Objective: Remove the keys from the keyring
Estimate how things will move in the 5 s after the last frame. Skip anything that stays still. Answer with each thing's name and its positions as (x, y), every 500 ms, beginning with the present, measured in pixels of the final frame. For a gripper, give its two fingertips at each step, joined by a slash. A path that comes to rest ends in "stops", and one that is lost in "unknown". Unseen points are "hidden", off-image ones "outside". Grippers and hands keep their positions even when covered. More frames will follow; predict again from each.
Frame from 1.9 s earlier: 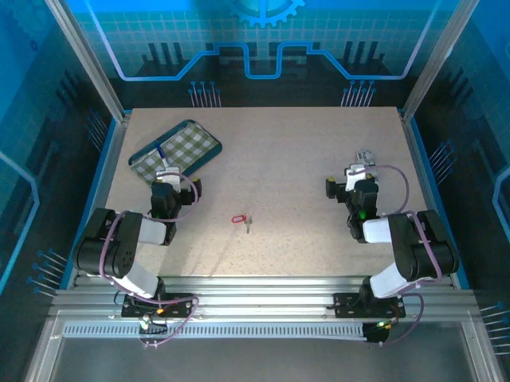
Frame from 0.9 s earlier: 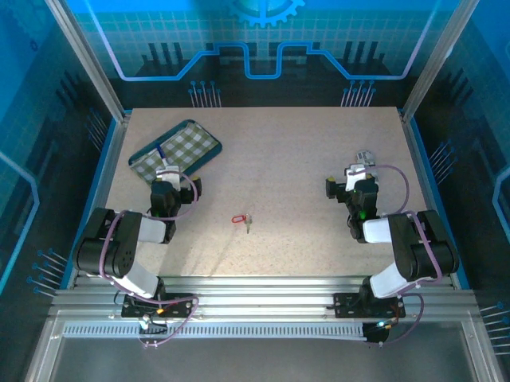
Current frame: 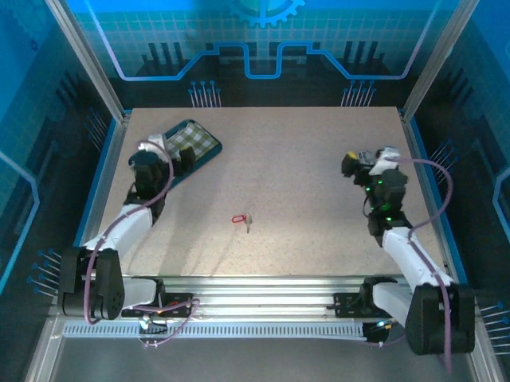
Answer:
robot's left gripper: (160, 152)/(187, 148) (232, 177)/(241, 178) (243, 211)/(253, 215) (242, 218)/(252, 222) (245, 217)/(253, 221) (246, 213)/(256, 218) (249, 217)/(257, 222) (250, 215)/(256, 219) (243, 204)/(250, 207) (230, 197)/(242, 200) (236, 204)/(247, 208)
robot's right gripper: (351, 154)/(378, 159) (331, 166)/(344, 167) (316, 185)/(329, 184) (315, 186)/(328, 186) (315, 188)/(328, 188) (315, 189)/(328, 189) stops

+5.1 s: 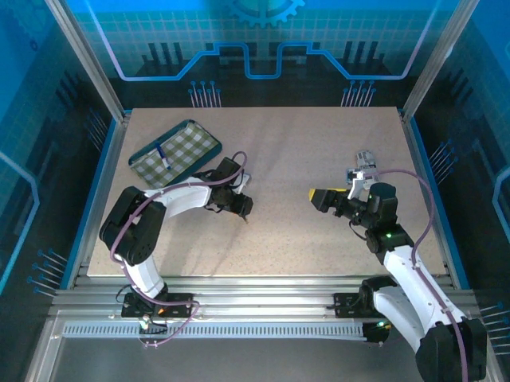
keyring with keys and red tag: (241, 213) (241, 213) (241, 213) (241, 213) (249, 201) (256, 188) (270, 180) (279, 181) (287, 182) stops
robot's left gripper: (236, 205)/(248, 209) (237, 208)/(246, 212) (233, 209)/(243, 213) (235, 211)/(243, 214) (240, 210)/(241, 211) (242, 200)/(243, 200) (272, 172)/(273, 173) (285, 181)/(286, 182) (288, 177)/(289, 178) stops
robot's right gripper: (311, 190)/(326, 191) (311, 190)/(326, 191) (311, 190)/(326, 190) (311, 190)/(326, 190) (311, 190)/(326, 190) (306, 194)/(320, 193) (301, 182)/(310, 175) (293, 177)/(297, 167) (293, 181)/(293, 172) (294, 178)/(294, 176) (299, 180)/(296, 165)

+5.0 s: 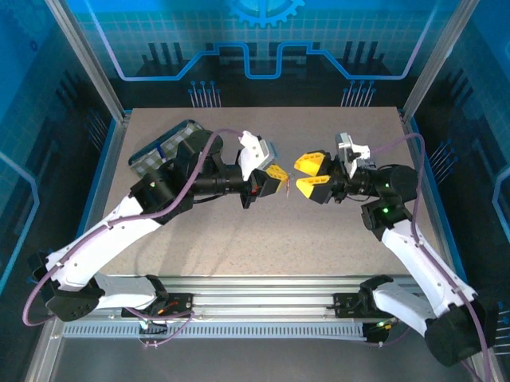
keyring with keys and red tag: (287, 183) (286, 181) (287, 183) (288, 182) (291, 186) (293, 196) (293, 200) (292, 198) (290, 193) (288, 188) (287, 186)
robot's left gripper: (286, 177)/(286, 178) (285, 176)/(285, 177) (285, 176)/(286, 177) (286, 177)/(287, 178) (287, 176)/(288, 179) (263, 164)/(271, 181) (260, 166)/(267, 181) (270, 172)/(275, 188) (268, 163)/(271, 175) (280, 169)/(281, 178) (283, 177)/(284, 183)
robot's right gripper: (299, 181)/(296, 165) (303, 178)/(298, 167) (297, 186)/(293, 175) (295, 183)/(293, 178) (294, 179)/(294, 179) (300, 192)/(300, 192) (299, 199)/(299, 199) (294, 196)/(294, 196) (294, 174)/(294, 174) (294, 179)/(294, 179) (292, 179)/(292, 179)

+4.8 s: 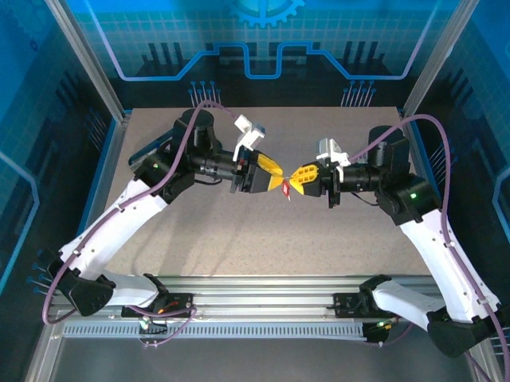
keyring with keys and red tag: (287, 185) (287, 186) (288, 186) (284, 197) (287, 193) (289, 199) (287, 194) (284, 187) stops
robot's left gripper: (281, 173)/(282, 180) (284, 180)/(285, 184) (287, 183)/(287, 184) (285, 199)/(285, 200) (286, 187)/(287, 188) (289, 195)/(289, 196) (288, 196)/(288, 197) (283, 176)/(283, 177) (284, 184)/(285, 184) stops
robot's right gripper: (292, 180)/(292, 180) (291, 180)/(291, 180) (292, 180)/(292, 179) (303, 185)/(310, 168) (303, 197)/(311, 181) (303, 190)/(307, 180) (298, 194)/(301, 179) (299, 180)/(302, 168) (295, 182)/(296, 173) (290, 186)/(290, 178) (289, 183)/(288, 183)

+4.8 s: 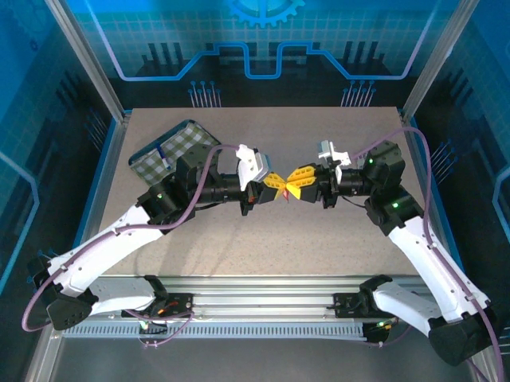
keyring with keys and red tag: (286, 191) (284, 188) (283, 185) (283, 178) stops
robot's left gripper: (285, 184)/(285, 185) (284, 182)/(284, 183) (278, 173)/(281, 182) (270, 161)/(272, 173) (278, 165)/(279, 176) (282, 167)/(283, 175) (280, 170)/(280, 173) (279, 171)/(280, 172) stops
robot's right gripper: (288, 185)/(288, 181) (289, 186)/(288, 181) (287, 178)/(287, 178) (286, 171)/(286, 171) (285, 170)/(285, 170) (283, 170)/(283, 170) (283, 170)/(283, 170) (283, 170)/(283, 169) (292, 178)/(294, 168) stops

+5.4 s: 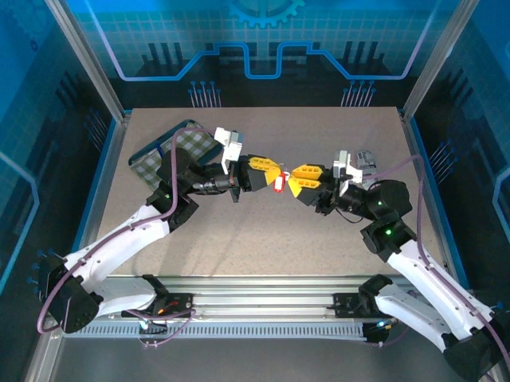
keyring with keys and red tag: (280, 178) (280, 178) (280, 177) (279, 177) (279, 177) (280, 176) (278, 173) (273, 166) stops
robot's left gripper: (279, 168)/(279, 169) (279, 168)/(279, 169) (279, 167)/(279, 167) (279, 168)/(279, 168) (278, 166)/(278, 166) (280, 165)/(280, 166) (278, 161)/(278, 161) (272, 154)/(272, 155) stops
robot's right gripper: (291, 179)/(292, 173) (286, 178)/(287, 173) (287, 175)/(287, 175) (284, 180)/(289, 173) (304, 174)/(315, 157) (292, 172)/(287, 157) (285, 186)/(275, 167) (283, 184)/(275, 171) (282, 180)/(276, 170) (278, 175)/(273, 168) (279, 177)/(269, 164)

